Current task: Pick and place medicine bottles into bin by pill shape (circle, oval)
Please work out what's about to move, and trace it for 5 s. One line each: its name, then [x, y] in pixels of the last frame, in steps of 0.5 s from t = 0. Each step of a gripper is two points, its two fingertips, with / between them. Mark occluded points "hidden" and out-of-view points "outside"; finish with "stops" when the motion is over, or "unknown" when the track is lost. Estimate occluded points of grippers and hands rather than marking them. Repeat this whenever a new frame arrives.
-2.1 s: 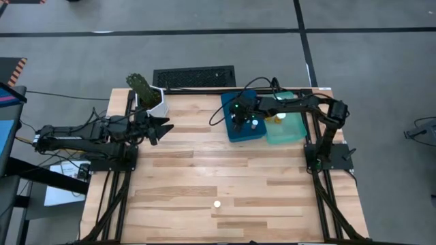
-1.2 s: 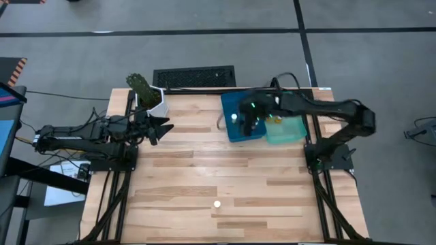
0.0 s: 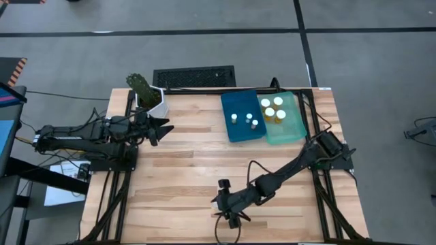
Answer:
small amber bottle with white cap: [217, 204] [217, 204] [217, 204] [217, 199] [219, 184] [229, 157] [238, 129] stops
robot's right gripper: [215, 214]/[212, 202] [215, 213]/[213, 201] [215, 210]/[213, 200] [215, 208]/[214, 202] [217, 186]/[216, 179] [240, 132]/[242, 127] [239, 121]/[241, 117] [234, 128]/[236, 123] [234, 129]/[236, 124] [235, 128]/[237, 123] [234, 129]/[237, 121]

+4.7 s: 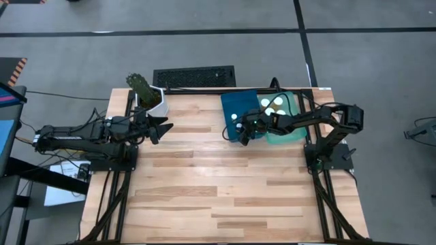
robot's left gripper: [168, 119]/[173, 124] [168, 119]/[173, 124] [168, 119]/[173, 124] [169, 121]/[173, 128] [167, 118]/[169, 129] [165, 127]/[166, 137] [168, 131]/[170, 140] [166, 126]/[169, 134] stops
robot's right gripper: [235, 128]/[237, 123] [234, 125]/[238, 116] [252, 119]/[256, 109] [270, 139]/[271, 128] [268, 148]/[268, 137] [273, 146]/[273, 136] [272, 143]/[274, 133] [271, 138]/[274, 129] stops

